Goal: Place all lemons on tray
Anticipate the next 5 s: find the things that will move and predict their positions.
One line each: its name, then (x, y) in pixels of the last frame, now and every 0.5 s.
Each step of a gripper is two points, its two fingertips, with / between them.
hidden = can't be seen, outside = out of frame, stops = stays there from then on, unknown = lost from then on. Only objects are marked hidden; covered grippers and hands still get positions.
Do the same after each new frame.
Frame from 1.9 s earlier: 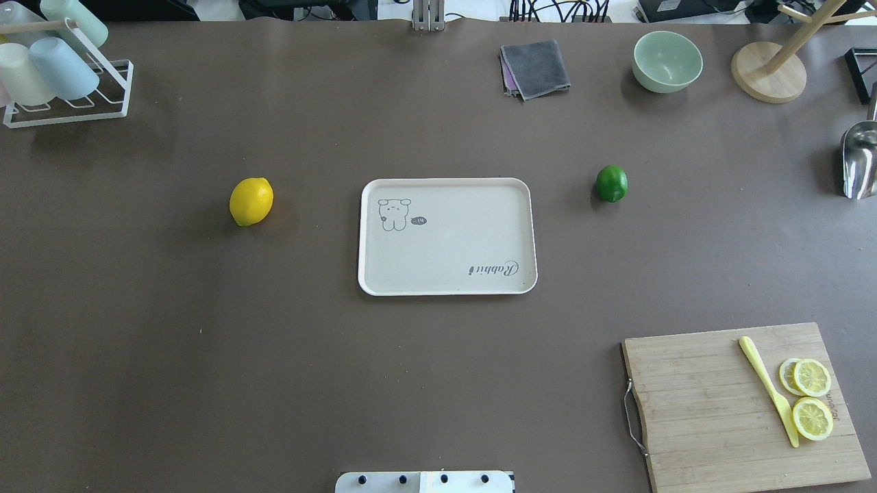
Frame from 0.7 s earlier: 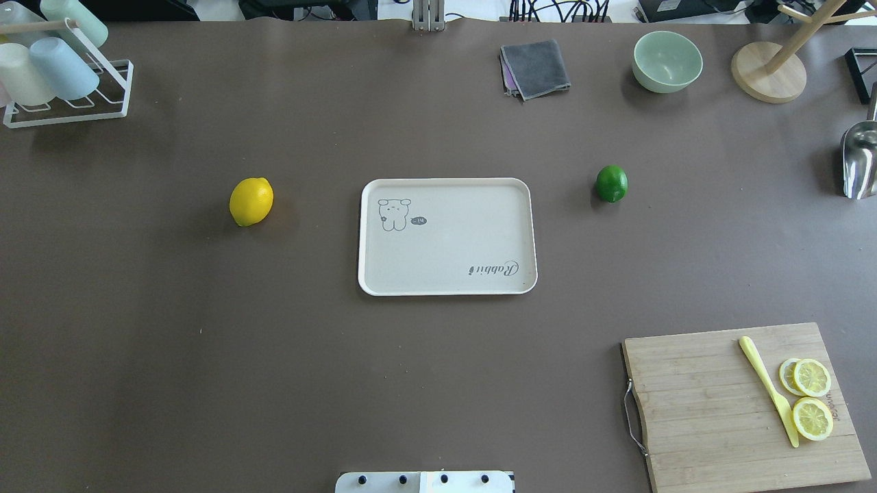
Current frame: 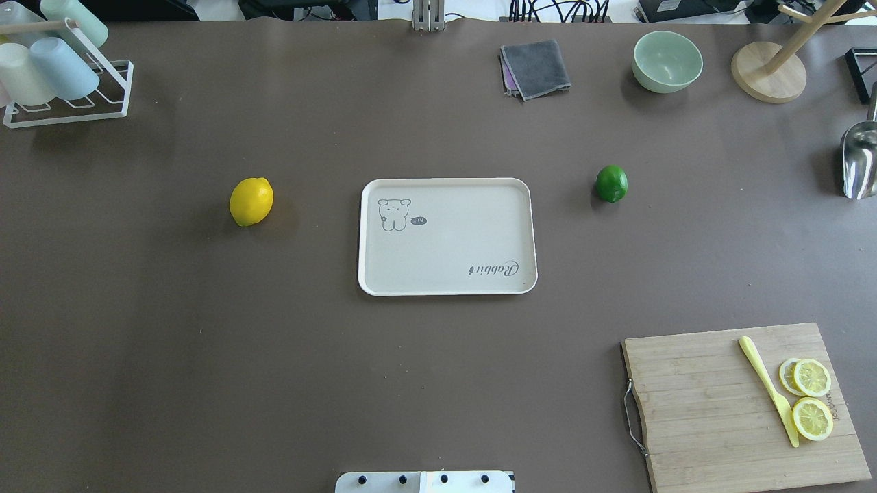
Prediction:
robot's right gripper: outside outside outside outside outside outside (847, 178)/outside (754, 175)/(802, 172) (664, 180)/(711, 179) (616, 186)/(662, 185) (603, 180)/(650, 180)

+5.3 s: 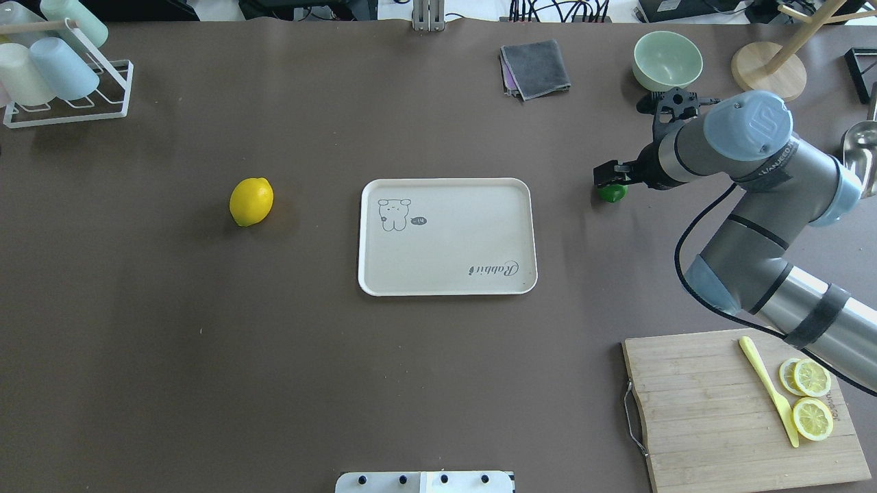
green lime: (611, 183) (611, 183) (611, 183) (607, 175) (593, 152) (587, 149) stops
robot's left gripper: outside/(2, 150) outside/(12, 149) outside/(19, 141) outside/(26, 136) (60, 150)/(105, 141) (157, 182)/(202, 176) (195, 189)/(240, 198) (209, 170)/(251, 191) (227, 171)/(268, 194) (236, 182)/(276, 205) (238, 185)/(277, 207)
robot's right gripper: (599, 183)/(646, 183) (589, 181)/(635, 181) (589, 187)/(633, 187) (590, 181)/(617, 181) (572, 157)/(602, 159) (561, 151)/(592, 154) stops

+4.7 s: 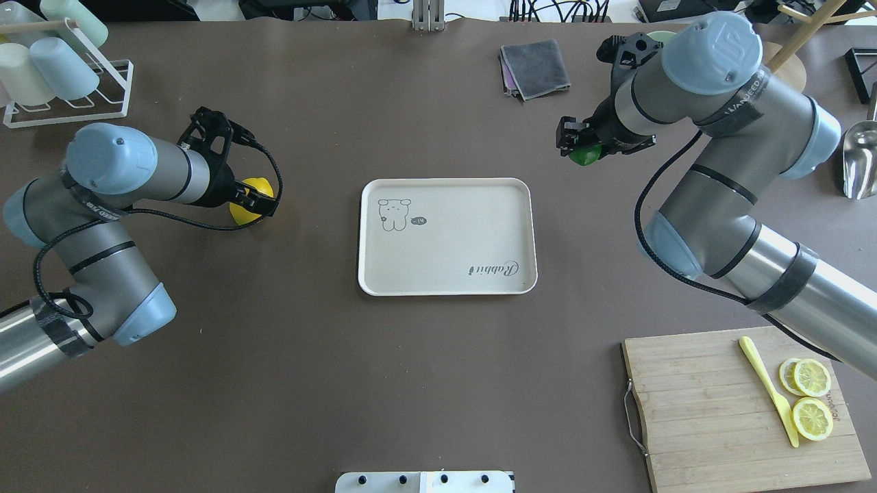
yellow lemon: (251, 201) (251, 201) (253, 201) (273, 192) (327, 196) (384, 216) (396, 227) (396, 233) stops
green lime: (585, 147) (585, 147) (585, 147) (579, 147) (547, 170) (504, 200) (497, 206) (492, 220) (492, 228) stops
robot's left gripper: (238, 184)/(277, 206) (237, 187)/(276, 209) (239, 191)/(277, 212) (259, 189)/(289, 205) (321, 182)/(358, 189) (370, 212)/(408, 216) (383, 222)/(420, 226) (383, 228)/(420, 232) (382, 229)/(419, 233) (373, 215)/(423, 221) (292, 158)/(343, 168)
robot's right gripper: (563, 151)/(594, 154) (563, 151)/(594, 154) (563, 150)/(593, 153) (559, 149)/(589, 152) (529, 173)/(560, 177) (485, 204)/(516, 208) (479, 210)/(508, 212) (475, 225)/(504, 227) (475, 231)/(505, 233) (468, 204)/(517, 209) (502, 152)/(553, 161)

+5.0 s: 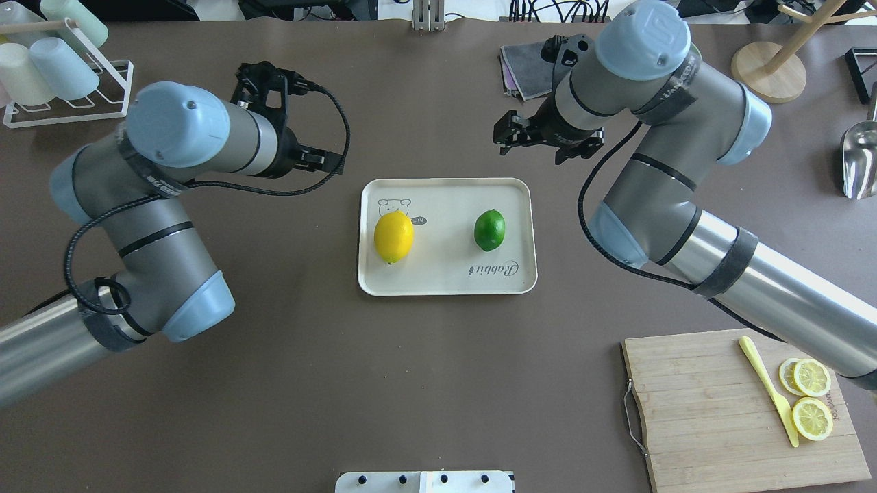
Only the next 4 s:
robot's left gripper: (292, 158)/(343, 168) (201, 146)/(252, 157) (98, 156)/(152, 169) outside outside outside outside stops
robot's right gripper: (502, 152)/(553, 161) (604, 126)/(655, 127) (680, 141)/(730, 133) (806, 159)/(855, 140) outside outside stops

